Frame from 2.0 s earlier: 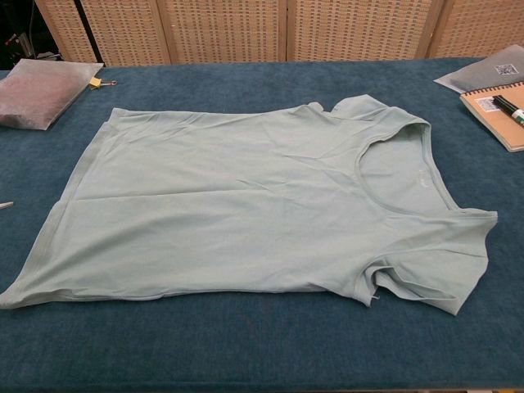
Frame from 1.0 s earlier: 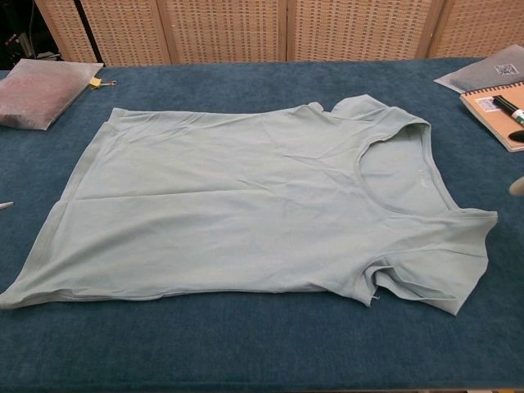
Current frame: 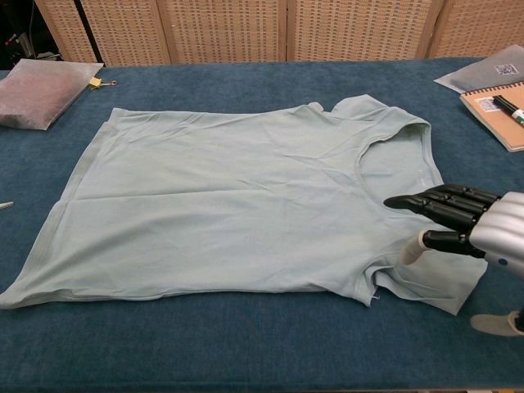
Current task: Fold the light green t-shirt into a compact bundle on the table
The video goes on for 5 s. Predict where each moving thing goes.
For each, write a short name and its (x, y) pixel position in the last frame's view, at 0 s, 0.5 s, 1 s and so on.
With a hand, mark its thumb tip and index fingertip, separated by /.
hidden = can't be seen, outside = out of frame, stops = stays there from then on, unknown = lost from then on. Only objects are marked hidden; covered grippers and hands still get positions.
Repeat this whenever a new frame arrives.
left robot hand: outside outside outside outside outside (0, 246)/(4, 180) (0, 311)/(2, 265) (0, 319)/(11, 276) (16, 316)/(28, 280) (18, 301)/(29, 281) (16, 299)/(9, 291)
right robot hand: (472, 322)/(403, 263) (452, 312)/(403, 270) (433, 291)/(403, 271) (436, 286)/(427, 281) (438, 287)/(433, 284) (440, 282)/(436, 278) (444, 271)/(439, 269) (445, 269)/(440, 265) (446, 264)/(441, 261) stops

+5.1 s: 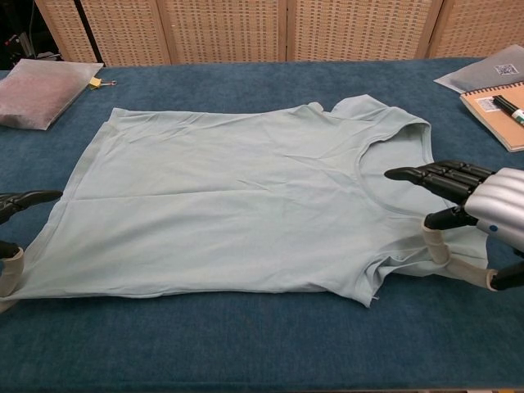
light green t-shirt: (252, 203) (251, 205) (242, 238) (234, 291) (234, 305) (247, 286) (250, 258) (245, 240) (242, 232) stops
left robot hand: (15, 299)/(4, 294) (2, 299)/(0, 293) (0, 348)/(0, 340) outside outside outside (0, 188)/(0, 179) (18, 179)/(14, 172) (45, 171)/(41, 160) (54, 180)/(74, 148) (41, 179)/(74, 110)
right robot hand: (447, 263)/(442, 260) (452, 286)/(445, 283) (492, 355)/(486, 356) (522, 391)/(522, 391) (522, 391)/(522, 391) (520, 328)/(515, 324) (481, 222)/(473, 216) (439, 172)/(433, 167) (415, 162)/(405, 154) (418, 167)/(385, 134) (447, 153)/(402, 74)

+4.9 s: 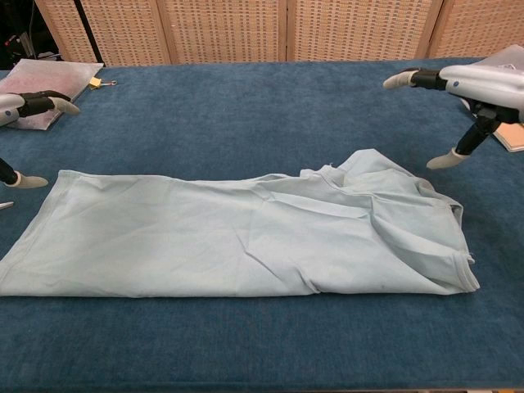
light green t-shirt: (243, 233) (243, 233) (243, 233) (243, 233) (243, 233) (243, 233) (241, 232) (200, 217) (120, 195) (64, 188) (43, 186)
left robot hand: (47, 182)/(79, 112) (18, 170)/(53, 102) (36, 177)/(63, 136) (54, 176)/(74, 149) (65, 185)/(78, 166) (68, 186)/(75, 173) (66, 182)/(69, 173) (26, 155)/(29, 147) outside outside outside
right robot hand: (427, 165)/(384, 85) (522, 102)/(473, 27) outside outside outside outside outside outside outside outside outside

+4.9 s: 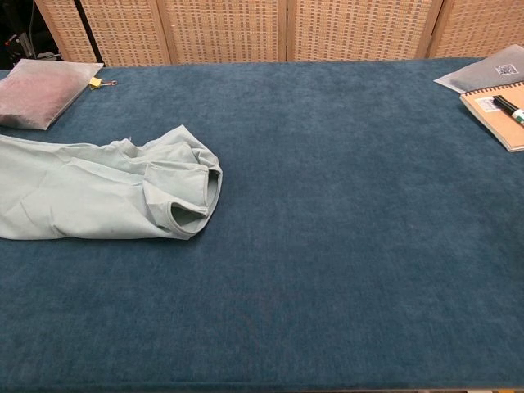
light green t-shirt: (43, 185) (43, 188) (60, 187) (81, 182) (98, 178) (108, 182) (115, 186) (118, 188) stops
left robot hand: outside outside outside (76, 88)/(84, 80) (122, 95)/(129, 89) (163, 122)/(171, 117) (181, 136)/(188, 130) (192, 145)/(210, 101) (140, 115)/(167, 40) (70, 103)/(98, 44) (77, 138)/(99, 107)

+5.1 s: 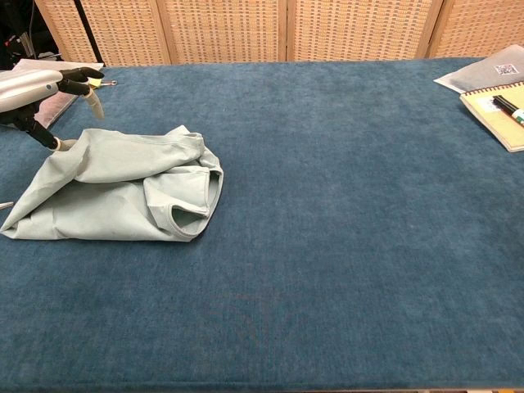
left robot hand: (80, 144)/(102, 118) (83, 144)/(97, 131) (84, 139)/(93, 136) (84, 124)/(93, 130) (85, 103)/(94, 112) (99, 109)/(111, 122) (129, 143)/(140, 155) (140, 177)/(152, 184) (148, 195)/(186, 186) (138, 180)/(205, 142) (111, 138)/(164, 76)

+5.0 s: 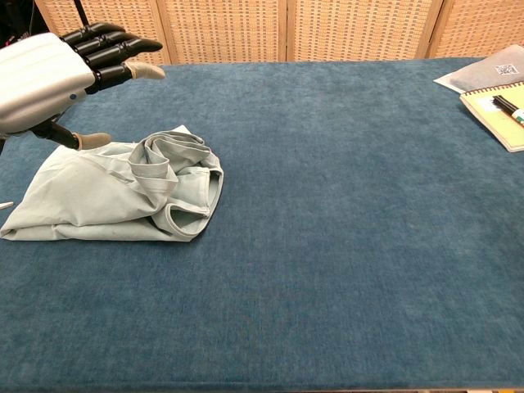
left robot hand: (111, 138)/(164, 76) (145, 145)/(197, 92) (185, 160)/(240, 109) (203, 161)/(257, 106) (189, 155)/(241, 91) (162, 167)/(214, 98) (180, 191)/(232, 123) (198, 207)/(251, 139) (185, 192)/(235, 123) (152, 160)/(195, 94) (167, 157)/(208, 96)

